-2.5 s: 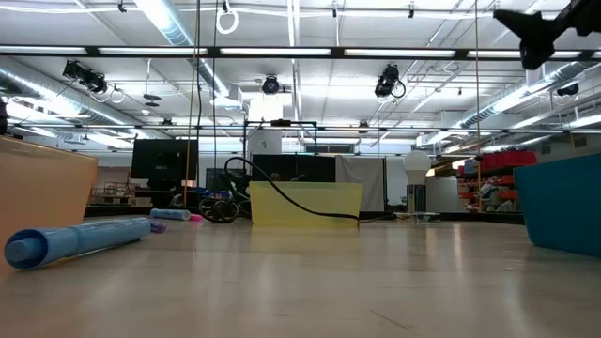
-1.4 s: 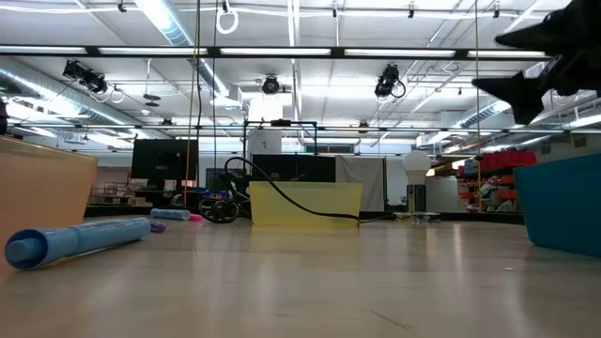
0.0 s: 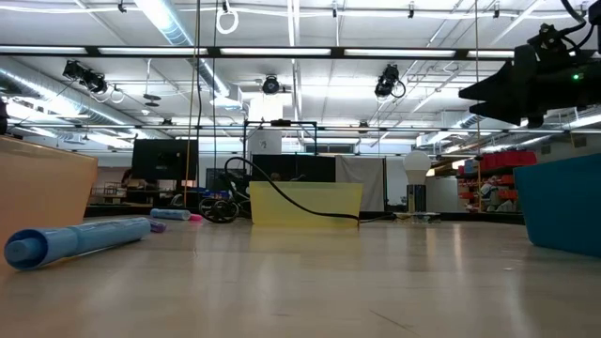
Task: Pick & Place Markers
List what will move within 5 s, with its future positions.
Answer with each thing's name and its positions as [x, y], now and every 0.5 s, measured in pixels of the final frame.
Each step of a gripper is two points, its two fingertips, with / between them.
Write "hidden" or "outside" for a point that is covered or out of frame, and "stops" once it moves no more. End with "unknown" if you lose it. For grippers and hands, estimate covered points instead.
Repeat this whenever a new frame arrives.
robot's left gripper: outside [283, 2]/outside outside [285, 0]/outside [285, 0]/outside [275, 13]/outside [215, 51]/[224, 38] [181, 59]/[198, 50] [178, 61]/[198, 53] [172, 79]/[194, 75] [167, 96]/[190, 95]
robot's right gripper: [459, 95]/[468, 108] [459, 94]/[468, 108] [459, 94]/[468, 107] [459, 89]/[463, 102] [494, 75]/[465, 84] [485, 78]/[462, 85] stops

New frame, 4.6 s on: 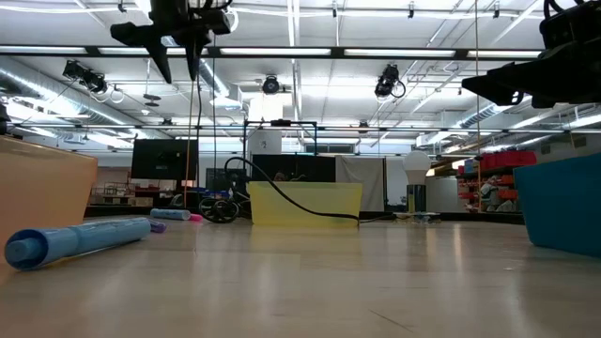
robot's left gripper: [169, 83]/[192, 80] [168, 103]/[190, 102] [159, 128]/[181, 132] [148, 145]/[169, 152] [165, 155]/[185, 158] [166, 183]/[186, 185] [157, 206]/[178, 206] stops

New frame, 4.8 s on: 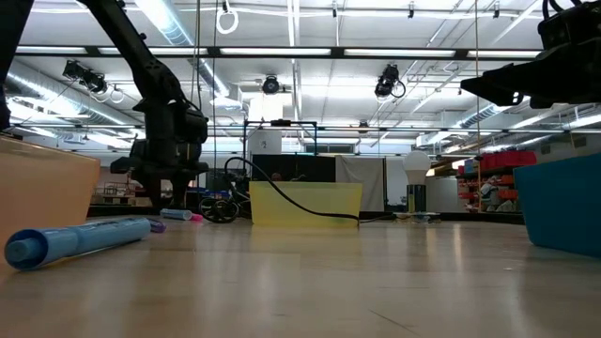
light blue marker: [176, 214] [176, 214] [176, 214] [176, 214] [176, 214] [176, 214] [182, 214] [190, 214] [197, 214] [195, 214] [189, 214]
pink marker: [195, 218] [195, 218] [195, 218] [195, 218] [195, 218] [195, 218] [202, 218] [208, 218] hidden hidden hidden
robot's left gripper: [158, 208]/[177, 206] [160, 208]/[179, 206] [157, 208]/[176, 207] [163, 200]/[183, 199] [160, 200]/[180, 200] [154, 199]/[177, 200] [168, 202]/[189, 202] [177, 207]/[197, 208] [176, 205]/[197, 207] [182, 206]/[202, 207] [180, 210]/[201, 211]

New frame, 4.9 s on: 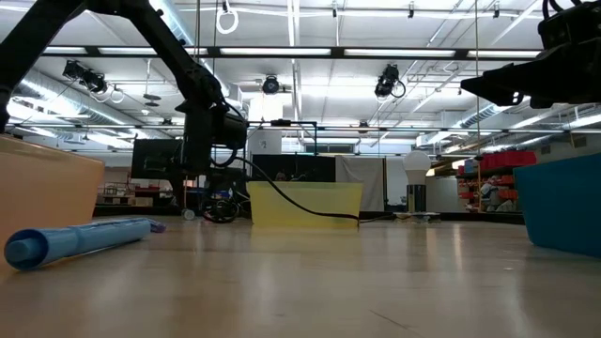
light blue marker: [188, 214] [192, 214] [189, 214] [190, 214] [190, 214] [190, 214] [190, 214] [190, 214] [191, 214] [194, 207] [197, 180]
orange plastic bin: [44, 193] [58, 192] stops
robot's left gripper: [180, 210]/[200, 211] [181, 210]/[202, 211] [181, 209]/[201, 210] [186, 209]/[191, 209] [189, 208]/[192, 209] [185, 207]/[194, 208] [181, 203]/[200, 204] [178, 209]/[198, 210] [181, 217]/[199, 219] [183, 212]/[191, 213] [197, 183]/[204, 182]

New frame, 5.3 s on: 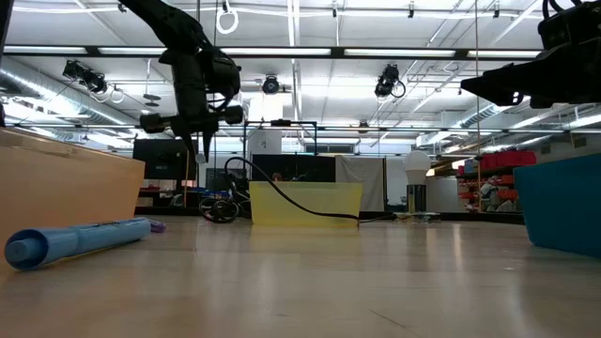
light blue marker: [200, 158] [205, 152] [241, 148] [284, 145] [304, 146] [307, 180] [305, 194] [305, 195] hidden hidden hidden
robot's left gripper: [197, 161]/[204, 160] [198, 156]/[206, 155] [237, 152]/[244, 151] [284, 149]/[291, 147] [300, 150]/[306, 148] [307, 187]/[314, 186] [308, 202]/[314, 200] [303, 202]/[327, 196] [299, 190]/[335, 180] [291, 164]/[330, 155] [271, 145]/[317, 143]

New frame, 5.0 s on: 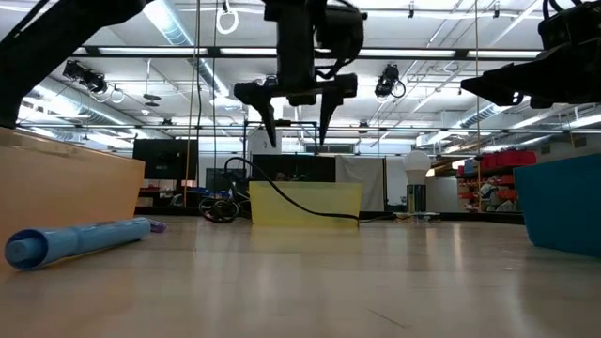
robot's left gripper: [271, 145]/[317, 143] [269, 123]/[322, 119] [260, 110]/[322, 103] [221, 83]/[299, 76] [167, 51]/[266, 45] [157, 70]/[257, 64] [113, 90]/[217, 86] [71, 114]/[182, 116] [87, 122]/[191, 124] [82, 164]/[188, 176] [70, 206]/[181, 223]

